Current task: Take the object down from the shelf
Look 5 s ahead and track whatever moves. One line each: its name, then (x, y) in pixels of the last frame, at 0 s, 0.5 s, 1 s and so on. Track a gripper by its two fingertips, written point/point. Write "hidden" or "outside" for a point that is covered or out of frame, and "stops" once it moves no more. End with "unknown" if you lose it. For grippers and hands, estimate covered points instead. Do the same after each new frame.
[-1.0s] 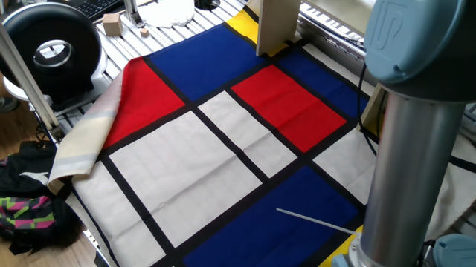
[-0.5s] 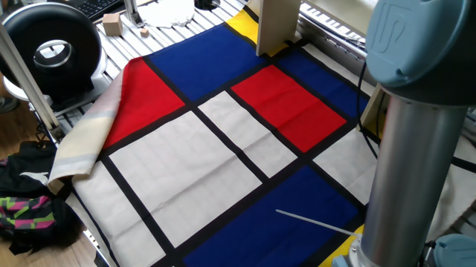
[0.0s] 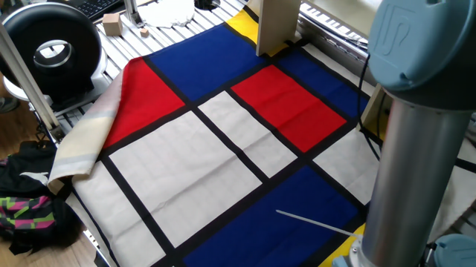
small wooden cube: hidden hidden hidden hidden (286, 16) (286, 16) (283, 29) (279, 32) (268, 39) (250, 49) (239, 56)
black robot gripper: outside outside outside outside (279, 17)/(290, 10) (279, 17)/(290, 10) (276, 30)/(287, 22) (273, 34)/(284, 26) (261, 40)/(272, 32) (242, 50)/(254, 43) (231, 56)/(243, 49)

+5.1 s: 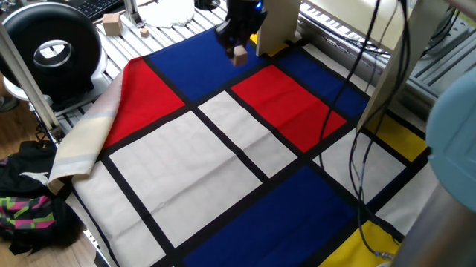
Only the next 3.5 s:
small wooden cube: (239, 56) (239, 63) (238, 67) (234, 68) (224, 83) (221, 90) stops
black robot gripper: (231, 56)/(243, 49) (232, 64)/(244, 57) (230, 68)/(242, 61) (226, 70)/(238, 62) (217, 85)/(229, 77) (214, 92)/(225, 85) stops

